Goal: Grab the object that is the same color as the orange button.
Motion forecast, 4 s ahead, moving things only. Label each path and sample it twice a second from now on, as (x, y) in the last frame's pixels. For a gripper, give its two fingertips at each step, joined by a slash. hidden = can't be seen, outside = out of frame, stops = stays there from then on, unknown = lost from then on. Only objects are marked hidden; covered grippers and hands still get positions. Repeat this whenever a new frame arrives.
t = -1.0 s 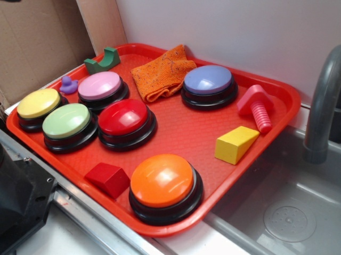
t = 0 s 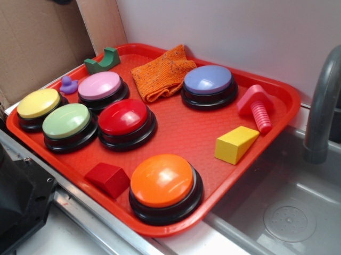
orange cloth: (163, 74) (163, 74) (163, 74) (163, 74) (163, 74) (164, 74) (163, 73) (145, 49) (128, 25)
robot's right gripper: outside/(66, 4) (88, 14)/(105, 21) (118, 43)/(134, 53) (135, 57)/(148, 70) (144, 69)/(156, 82) (149, 73)/(157, 82) (149, 75)/(154, 81) (130, 49)/(136, 53) outside

